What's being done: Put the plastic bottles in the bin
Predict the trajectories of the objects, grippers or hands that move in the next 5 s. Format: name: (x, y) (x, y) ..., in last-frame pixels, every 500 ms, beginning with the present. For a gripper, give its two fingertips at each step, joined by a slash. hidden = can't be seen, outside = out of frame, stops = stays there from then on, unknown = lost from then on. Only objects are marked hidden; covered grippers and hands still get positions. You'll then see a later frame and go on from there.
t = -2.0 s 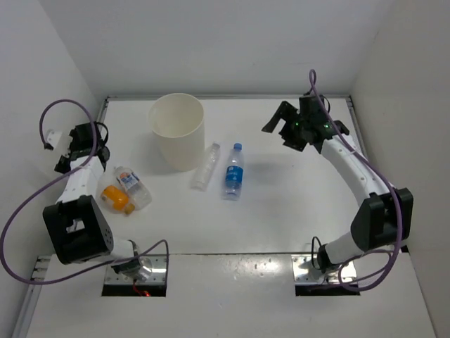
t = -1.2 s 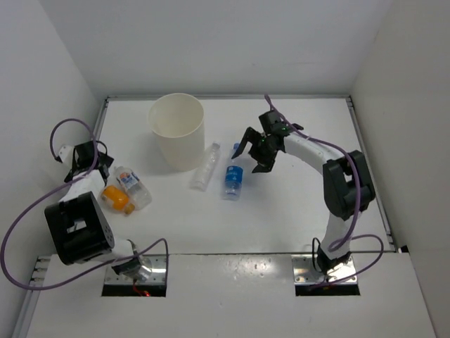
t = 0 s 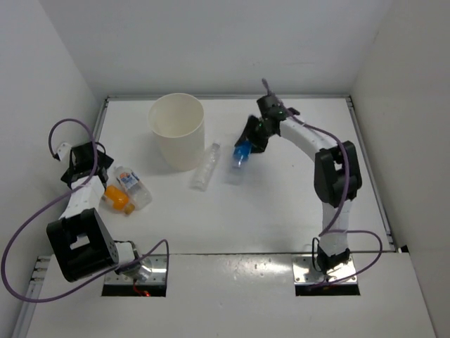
blue-label water bottle: (243, 152) (227, 57) (186, 96) (181, 105) (175, 133) (177, 137) (182, 133) stops
robot's left gripper: (87, 183)/(102, 163) (90, 186)/(106, 166) (94, 188)/(110, 168) (96, 187)/(110, 167) (96, 187)/(110, 167) (95, 188)/(109, 168) (98, 193)/(112, 172) (91, 195)/(107, 174) (92, 198)/(108, 176) (111, 180)/(131, 165) (123, 178)/(145, 166)
robot's right gripper: (237, 146)/(246, 152) (217, 60)/(227, 65) (177, 100)/(188, 103) (171, 101)/(190, 105) (197, 79)/(223, 84) (234, 111)/(257, 120) (213, 152)/(230, 166) (209, 161)/(223, 177) (208, 163)/(220, 179) (206, 161)/(216, 175) (210, 165)/(215, 173)

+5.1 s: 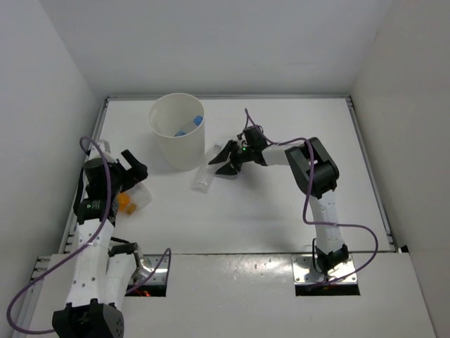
slim clear bottle: (209, 168) (212, 174) (209, 173) (210, 172) (222, 160) (238, 122) (229, 64) (187, 85) (173, 134) (174, 143) (174, 143)
robot's left gripper: (124, 178)/(145, 166) (127, 176)/(149, 166) (127, 176)/(149, 165) (125, 176)/(147, 165) (123, 178)/(146, 166) (123, 188)/(144, 174) (121, 190)/(143, 175) (122, 190)/(143, 175) (122, 190)/(143, 175) (120, 191)/(141, 175) (124, 200)/(142, 182)
robot's right gripper: (210, 166)/(216, 173) (213, 171)/(221, 181) (207, 169)/(217, 181) (204, 169)/(212, 178) (223, 161)/(230, 170) (237, 125)/(243, 134) (224, 65)/(231, 73) (179, 92)/(192, 92) (164, 112)/(188, 108) (173, 81)/(199, 79) (174, 88)/(199, 86)

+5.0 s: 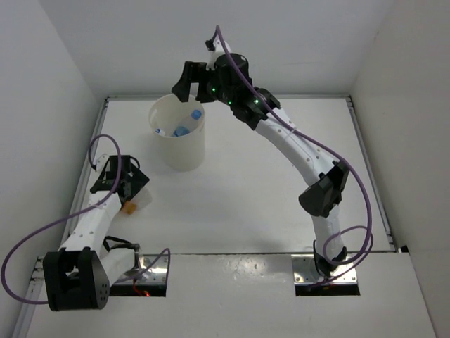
clear bottle with white and blue label: (133, 187) (133, 187) (136, 186) (133, 177) (123, 116) (145, 81) (165, 92) (177, 116) stops
robot's left gripper: (124, 201)/(142, 183) (125, 193)/(142, 175) (131, 194)/(147, 179) (130, 183)/(141, 171) (94, 122)/(105, 107) (152, 98)/(170, 90) (156, 101)/(178, 95) (131, 101)/(158, 89) (95, 166)/(111, 144) (112, 198)/(125, 175) (112, 205)/(123, 182)
robot's right gripper: (174, 89)/(199, 87) (180, 88)/(205, 87) (188, 84)/(212, 85) (197, 79)/(220, 82) (199, 79)/(221, 84) (201, 80)/(223, 86) (209, 78)/(230, 85) (214, 79)/(235, 86) (215, 78)/(236, 86) (219, 79)/(240, 88) (229, 78)/(248, 88)

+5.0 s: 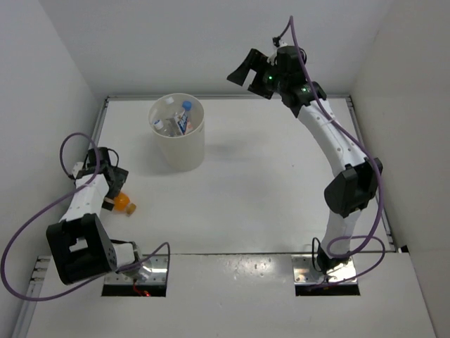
orange bottle: (117, 199) (121, 196) (114, 182) (101, 113) (155, 100) (158, 107) (170, 130) stops
robot's left gripper: (112, 205)/(123, 182) (115, 209)/(125, 189) (110, 196)/(118, 180) (90, 118)/(101, 101) (144, 102)/(162, 94) (141, 103)/(162, 94) (130, 103)/(156, 90) (82, 164)/(104, 142) (84, 174)/(105, 154) (83, 183)/(102, 163) (93, 176)/(112, 158)
robot's right gripper: (229, 78)/(248, 88) (237, 73)/(254, 85) (242, 73)/(257, 87) (240, 79)/(254, 94) (240, 81)/(254, 96) (241, 80)/(254, 95) (241, 80)/(254, 95) (239, 82)/(251, 98) (241, 88)/(252, 104) (277, 89)/(298, 104) (300, 102)/(325, 113)

